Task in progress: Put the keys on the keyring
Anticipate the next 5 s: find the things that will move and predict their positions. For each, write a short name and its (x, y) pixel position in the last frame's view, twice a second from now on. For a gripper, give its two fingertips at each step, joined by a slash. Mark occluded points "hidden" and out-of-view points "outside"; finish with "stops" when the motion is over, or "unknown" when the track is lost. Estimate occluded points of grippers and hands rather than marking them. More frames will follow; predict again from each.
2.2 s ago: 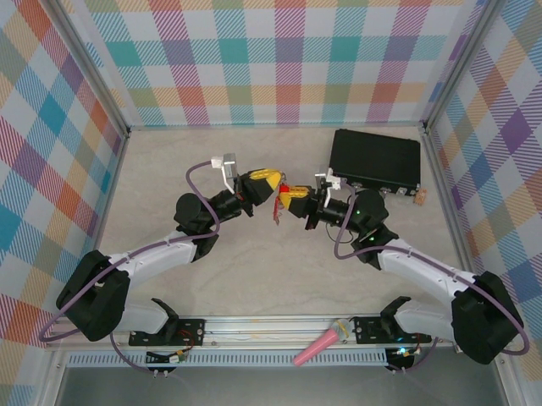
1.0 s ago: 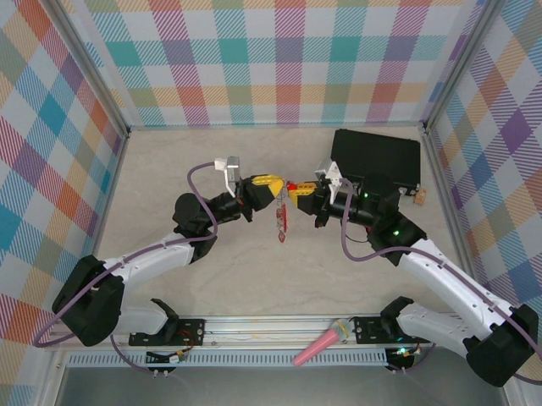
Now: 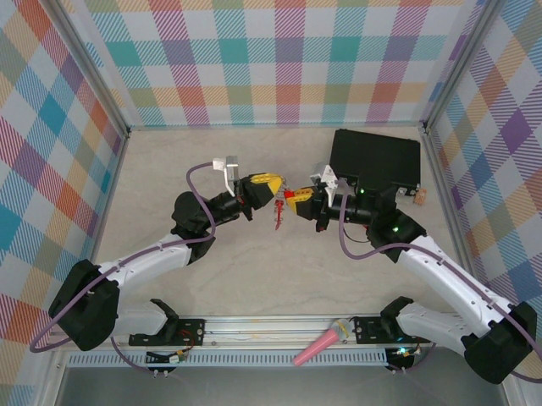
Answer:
large metal keyring with red key tags: (280, 205) (281, 207) (281, 210) (281, 213) (279, 219) (281, 218) (282, 218) (283, 221) (288, 217) (280, 206) (243, 188)
robot's left gripper: (280, 178)/(280, 178) (281, 181)/(281, 181) (282, 184)/(282, 184) (283, 187)/(283, 187) (283, 192)/(283, 192) (281, 193)/(281, 193) (282, 194)/(282, 194) (283, 195)/(283, 195) (276, 185)/(281, 199) (245, 176)/(262, 194) (221, 178)/(243, 192)
robot's right gripper: (288, 200)/(288, 200) (289, 201)/(289, 201) (288, 199)/(288, 199) (291, 198)/(291, 198) (293, 199)/(293, 199) (291, 201)/(291, 200) (292, 202)/(292, 202) (294, 201)/(294, 201) (297, 196)/(297, 196) (283, 193)/(283, 193) (242, 170)/(242, 170)

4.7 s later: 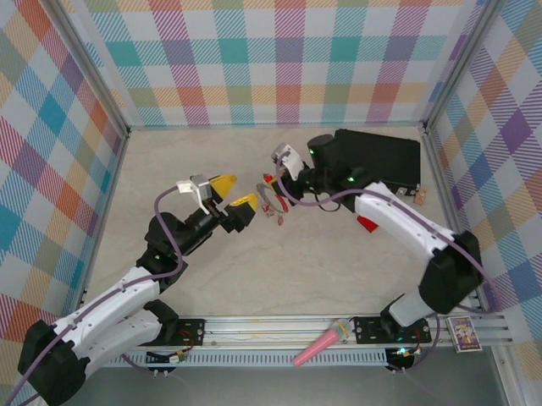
large metal keyring with red key tags: (273, 199) (224, 181) (239, 196) (247, 207) (254, 219) (257, 228) (260, 232) (262, 235) stops
robot's left gripper: (235, 177)/(254, 193) (212, 177)/(235, 192) (211, 181)/(236, 194) (211, 181)/(236, 194) (210, 183)/(235, 196) (211, 185)/(235, 198) (211, 186)/(236, 198) (212, 186)/(236, 198) (215, 188)/(240, 198) (216, 183)/(246, 181) (168, 184)/(199, 178)
robot's right gripper: (270, 184)/(270, 184) (231, 164)/(231, 164) (242, 189)/(243, 189) (255, 209)/(255, 208) (260, 236)/(260, 235) (280, 250)/(280, 250) (292, 261)/(293, 260) (297, 262)/(303, 258) (303, 250)/(319, 243) (332, 210)/(364, 205) (367, 193)/(399, 197)

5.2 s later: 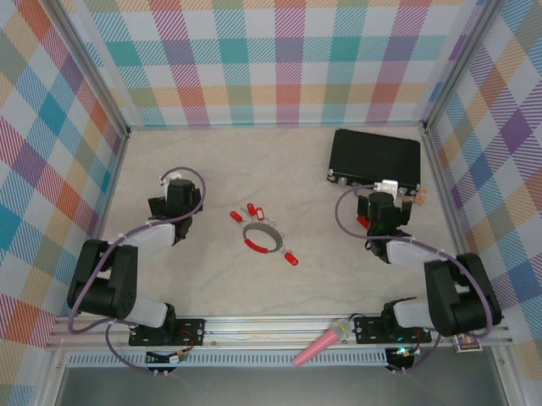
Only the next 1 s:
robot's right gripper: (370, 198)/(401, 201) (363, 197)/(392, 199) (362, 193)/(391, 195)

